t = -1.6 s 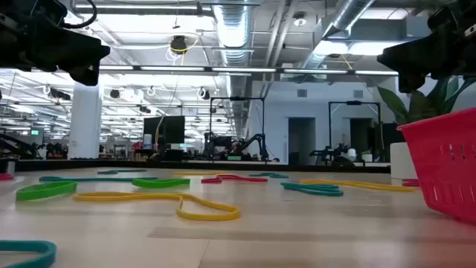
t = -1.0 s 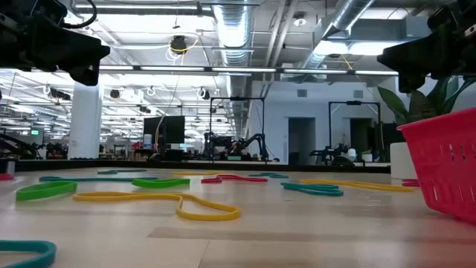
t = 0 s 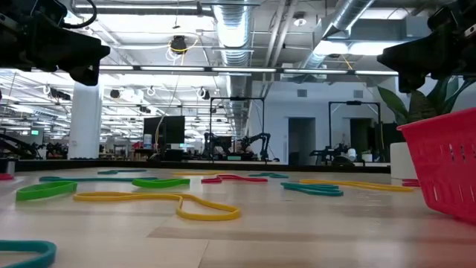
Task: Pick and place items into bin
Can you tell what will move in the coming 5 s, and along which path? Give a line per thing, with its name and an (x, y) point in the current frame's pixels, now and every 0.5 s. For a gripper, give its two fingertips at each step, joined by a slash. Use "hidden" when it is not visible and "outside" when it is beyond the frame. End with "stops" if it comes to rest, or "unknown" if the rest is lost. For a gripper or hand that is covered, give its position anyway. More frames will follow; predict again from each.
robot's left gripper: (108, 51)/(101, 46) (107, 51)/(100, 45) (106, 51)/(99, 44) (110, 50)/(103, 43) (96, 31)/(87, 23) (93, 33)/(85, 24) (104, 52)/(99, 44) (113, 63)/(111, 57) (115, 67)/(114, 62) stops
robot's right gripper: (382, 55)/(378, 59) (382, 55)/(378, 59) (382, 55)/(378, 59) (376, 60)/(373, 64) (375, 67)/(371, 71) (370, 70)/(367, 74) (374, 66)/(370, 70) (372, 62)/(369, 68) (372, 72)/(369, 79) (409, 120)/(406, 125) (426, 179)/(422, 180)

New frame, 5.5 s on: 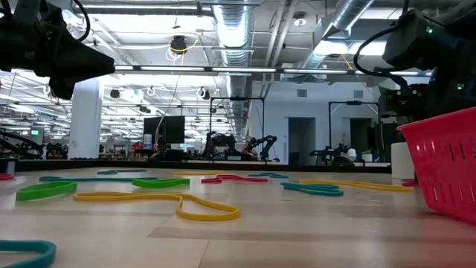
red rubber band: (421, 182) (421, 182) (422, 182) (423, 182) (418, 179) (403, 159) (394, 104) (451, 101) (451, 86) (457, 109) hidden
robot's left gripper: (115, 69)/(114, 63) (114, 70)/(114, 65) (114, 71)/(113, 66) (114, 75)/(113, 70) stops
robot's right gripper: (426, 185)/(422, 184) (425, 188)/(421, 187) (425, 174)/(420, 175) (437, 195)/(431, 193) (422, 194)/(422, 194) (380, 135)/(380, 135) outside outside outside outside outside

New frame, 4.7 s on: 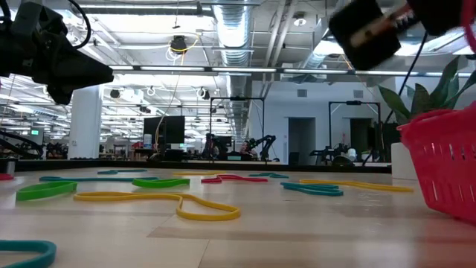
robot's right gripper: outside outside outside/(457, 113) (432, 126)/(413, 134) (456, 101)/(436, 109) (414, 125)/(403, 128) (463, 173)/(451, 175) outside (475, 206)/(474, 205) (427, 178)/(427, 178) (350, 124)/(350, 124)

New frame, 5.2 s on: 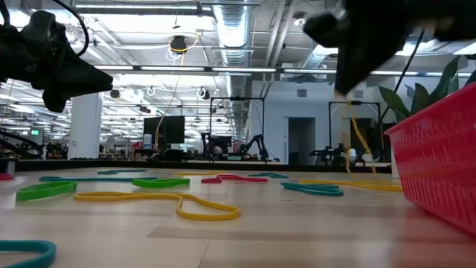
yellow rubber band: (355, 136) (379, 88) (418, 114) (423, 120) (413, 128) stops
robot's right gripper: (339, 89)/(339, 89) outside outside outside outside outside (469, 117)/(454, 126) outside (301, 97)/(301, 97) (315, 129)/(315, 129) (351, 146)/(351, 146)

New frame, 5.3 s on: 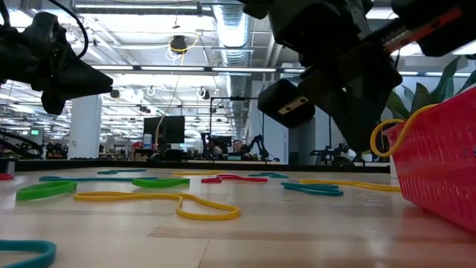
yellow rubber band: (411, 130) (424, 130) (424, 130) (414, 128) (392, 130) (373, 135) stops
red plastic basket: (440, 161) (445, 162) (446, 162) (442, 162) (431, 162) (422, 164) stops
robot's left gripper: (112, 88)/(113, 83) (112, 88)/(113, 83) (112, 88)/(113, 83) (112, 88)/(113, 83) (112, 88)/(113, 83) (112, 88)/(113, 83) (115, 66)/(115, 58) (127, 42)/(129, 36) (128, 124)/(133, 122) (127, 135)/(132, 135) (127, 148)/(133, 147)
robot's right gripper: (357, 146)/(357, 146) (377, 82)/(377, 82) (402, 89)/(396, 92) (417, 136)/(416, 137) (463, 162)/(462, 162) (433, 127)/(433, 128) (336, 72)/(336, 72) (322, 20)/(322, 20) (319, 13)/(319, 13) (307, 27)/(307, 27) (287, 71)/(287, 71)

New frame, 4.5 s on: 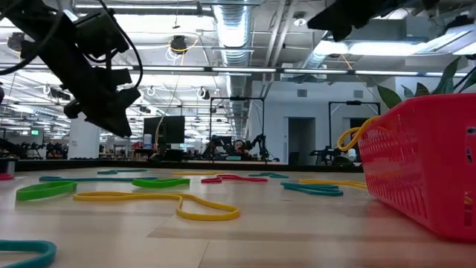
teal rubber band: (122, 171) (122, 171) (122, 171) (122, 171) (166, 119) (265, 67) (374, 19) (418, 49) hidden hidden hidden
robot's left gripper: (127, 135)/(132, 135) (127, 148)/(133, 147) (115, 167)/(126, 169) (119, 177)/(120, 177) (188, 116)/(188, 116) (264, 51)/(264, 51) (367, 5)/(367, 5) outside (403, 41)/(405, 39) (375, 73)/(390, 53) (301, 141)/(308, 138)
robot's right gripper: (307, 27)/(307, 27) (287, 71)/(287, 71) (279, 61)/(279, 61) (281, 64)/(281, 64) (281, 64)/(281, 64) (290, 73)/(290, 73) (295, 30)/(295, 30) outside outside stops

